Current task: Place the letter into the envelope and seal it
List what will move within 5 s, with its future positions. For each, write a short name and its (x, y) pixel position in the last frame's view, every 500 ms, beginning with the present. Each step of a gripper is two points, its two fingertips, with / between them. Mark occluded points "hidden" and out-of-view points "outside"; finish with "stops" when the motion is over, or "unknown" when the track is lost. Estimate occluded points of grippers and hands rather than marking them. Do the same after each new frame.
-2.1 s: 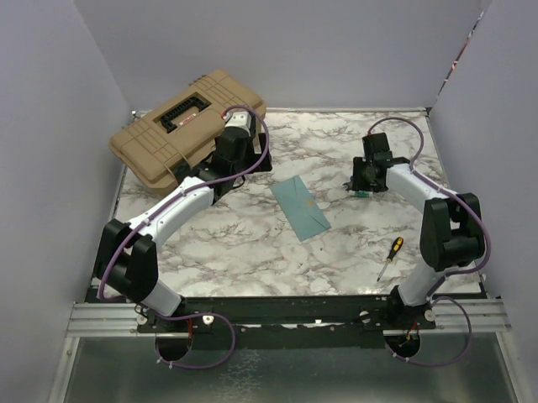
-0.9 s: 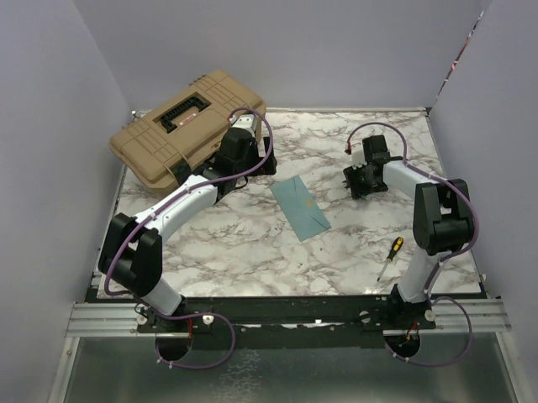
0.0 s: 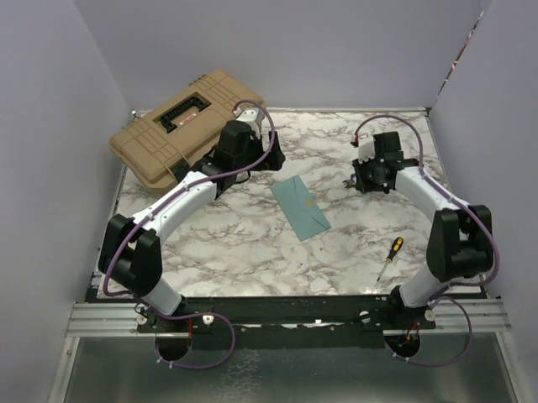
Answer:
green and white glue stick: hidden (333, 157) (324, 158) (323, 158) (322, 156) (322, 155) (324, 152) (324, 150) (319, 141) (307, 128) (304, 125)
robot's left gripper: (257, 156)/(284, 158) (294, 134)/(313, 139) (315, 135)/(324, 140) (321, 140)/(324, 141) (324, 143)/(324, 143) (322, 142)/(323, 142) (318, 137)/(327, 143) (325, 140)/(329, 143) (328, 140)/(328, 140) (307, 124)/(309, 124) (307, 120)/(308, 120)
robot's right gripper: (358, 187)/(361, 185) (331, 155)/(333, 153) (321, 152)/(322, 151) (319, 153)/(320, 151) (318, 159)/(320, 153) (318, 169)/(319, 167) (318, 164)/(319, 162) (318, 163)/(318, 161) (317, 157)/(317, 155) (302, 140)/(306, 139) (297, 161)/(310, 149)

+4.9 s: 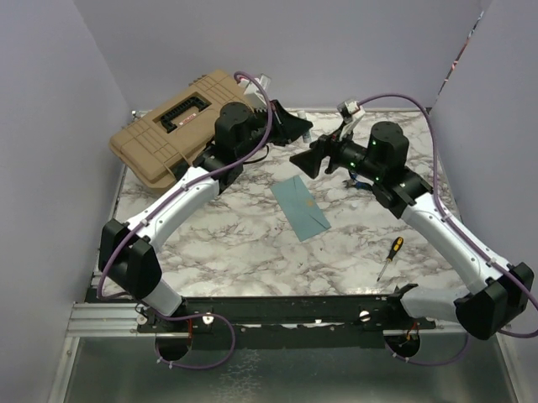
green and white glue stick: (304, 126) (305, 122) (306, 119) (304, 119) (303, 119) (300, 122) (297, 130) (294, 138) (297, 137) (294, 130) (288, 127)
robot's left gripper: (307, 122)/(309, 122) (311, 119)/(312, 120) (312, 115)/(313, 116) (313, 115)/(313, 116) (312, 117)/(313, 118) (299, 109)/(300, 109) (294, 134)/(296, 133) (291, 134)/(292, 133) (301, 130)/(302, 130) (302, 129)/(303, 129) (289, 120)/(291, 120)
robot's right gripper: (290, 158)/(308, 145) (312, 151)/(311, 148) (316, 143)/(311, 140) (310, 141)/(306, 138) (307, 137)/(306, 135) (296, 125)/(296, 124) (296, 145)/(297, 145) (295, 147)/(312, 144) (298, 149)/(300, 150) (297, 147)/(298, 147) (284, 138)/(287, 137)

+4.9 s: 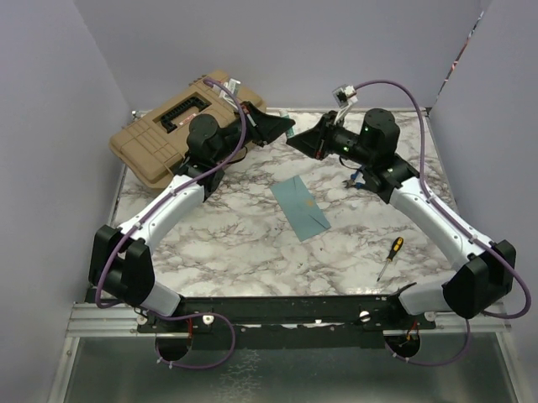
green and white glue stick: (287, 124) (291, 135) (296, 145) (300, 154) (298, 149) (298, 145) (296, 143) (294, 140) (291, 139) (273, 137) (266, 140)
robot's left gripper: (293, 121)/(294, 121) (291, 132)/(293, 132) (306, 150)/(307, 152) (306, 151)/(307, 153) (305, 145)/(306, 147) (305, 141)/(306, 143) (303, 140)/(303, 141) (301, 137)/(302, 139) (301, 140)/(302, 141) (275, 139)/(277, 140) (271, 147)/(273, 147)
robot's right gripper: (287, 140)/(289, 139) (287, 149)/(293, 146) (285, 182)/(292, 169) (289, 178)/(291, 174) (287, 177)/(288, 171) (287, 170)/(287, 167) (286, 164)/(290, 153) (286, 157)/(287, 154) (284, 155)/(285, 152) (300, 165)/(314, 162) (346, 199)/(364, 204)

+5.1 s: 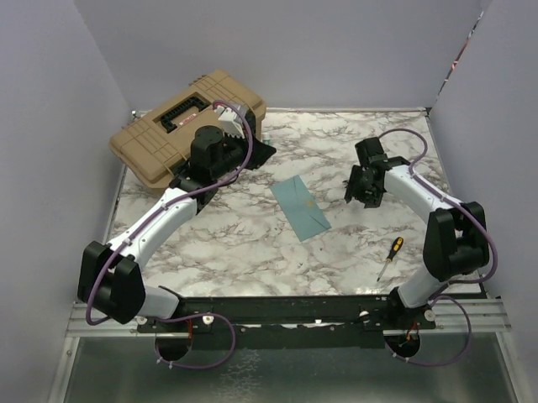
green and white glue stick: (266, 142) (270, 144) (273, 145) (281, 151) hidden hidden hidden hidden hidden hidden hidden
robot's left gripper: (272, 148)/(274, 149) (276, 151)/(278, 151) (279, 152)/(281, 152) (283, 154)/(285, 154) (306, 177)/(308, 178) (307, 181)/(309, 183) (311, 186)/(312, 189) (308, 183)/(309, 185) (311, 184)/(313, 186) stops
robot's right gripper: (349, 201)/(365, 206) (350, 204)/(361, 207) (353, 205)/(359, 206) (353, 206)/(358, 207) (344, 190)/(346, 190) (323, 176)/(324, 175) stops

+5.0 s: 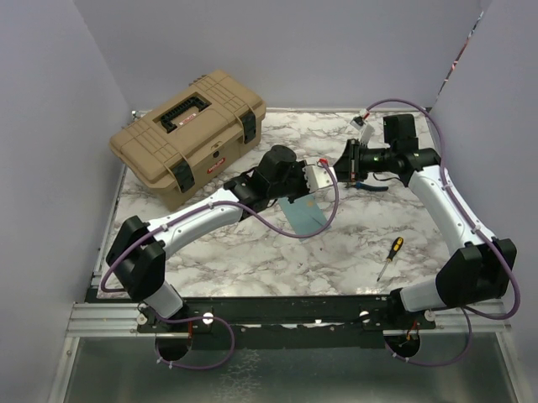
robot's left gripper: (314, 182)/(314, 184) (314, 186)/(314, 189) (312, 192)/(313, 195) (313, 194)/(313, 196) (312, 198)/(312, 201) (312, 190)/(313, 193) (291, 186)/(292, 188) (270, 188)/(274, 190) (251, 189)/(261, 195) (248, 156)/(272, 165) (191, 149)/(227, 144)
robot's right gripper: (323, 179)/(324, 179) (321, 185)/(322, 186) (319, 191)/(320, 192) (318, 193)/(319, 193) (316, 195)/(317, 196) (320, 183)/(322, 185) (335, 145)/(351, 154) (338, 168)/(356, 177) (337, 172)/(355, 182) (343, 172)/(365, 183) (371, 174)/(399, 186)

